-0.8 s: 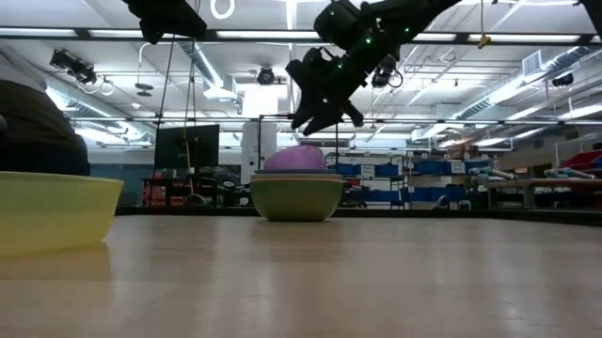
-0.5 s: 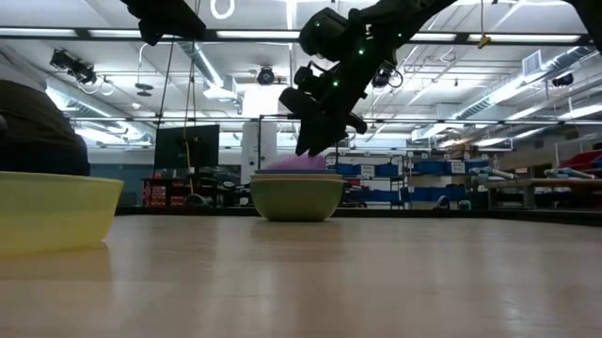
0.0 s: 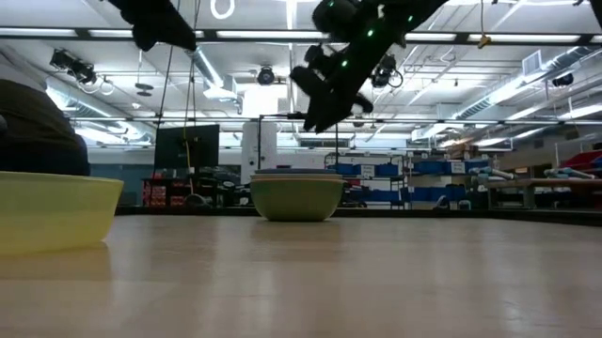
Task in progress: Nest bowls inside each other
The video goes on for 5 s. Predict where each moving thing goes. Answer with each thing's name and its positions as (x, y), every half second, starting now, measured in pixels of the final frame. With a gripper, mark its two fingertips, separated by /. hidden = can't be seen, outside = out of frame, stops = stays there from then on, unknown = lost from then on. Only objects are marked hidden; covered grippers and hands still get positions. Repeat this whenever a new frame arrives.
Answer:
translucent yellow bowl: (34, 212) (34, 212) (34, 212) (34, 212) (34, 212) (34, 212) (34, 195) (37, 201) (64, 209) (139, 194) (236, 173)
robot's left gripper: (196, 47)/(196, 41) (100, 118)/(92, 108) (76, 146)/(70, 136) (62, 158)/(65, 150) (62, 156)/(63, 155) (59, 158)/(59, 158) (52, 164)/(52, 164) (43, 204)/(42, 205) (51, 204)/(51, 204) (199, 132)/(199, 132) (267, 123)/(267, 123)
robot's right gripper: (304, 131)/(313, 133) (383, 36)/(391, 39) (402, 40)/(408, 43) (403, 58)/(407, 59) stops

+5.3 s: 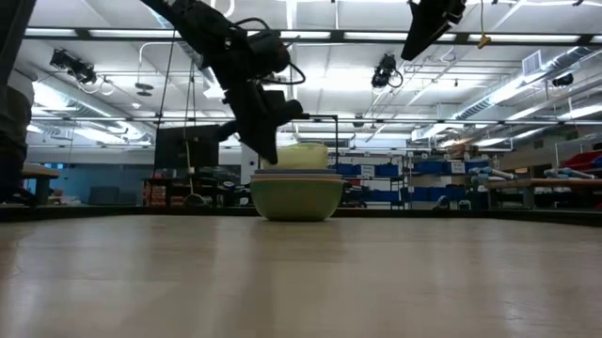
translucent yellow bowl: (294, 161) (302, 163) (297, 170) (297, 173) (297, 177) stops
robot's left gripper: (273, 161)/(274, 161) (281, 143)/(285, 142) (276, 124)/(281, 123) (266, 165)/(271, 165) (264, 54)/(268, 51) outside outside (152, 25)/(149, 19) (160, 71)/(158, 66) stops
robot's right gripper: (403, 58)/(407, 58) (414, 93)/(417, 91) (413, 96)/(416, 95) (408, 95)/(411, 94) (390, 81)/(392, 79) outside outside outside (487, 61)/(478, 70) (477, 94)/(470, 101) (477, 94)/(469, 100)

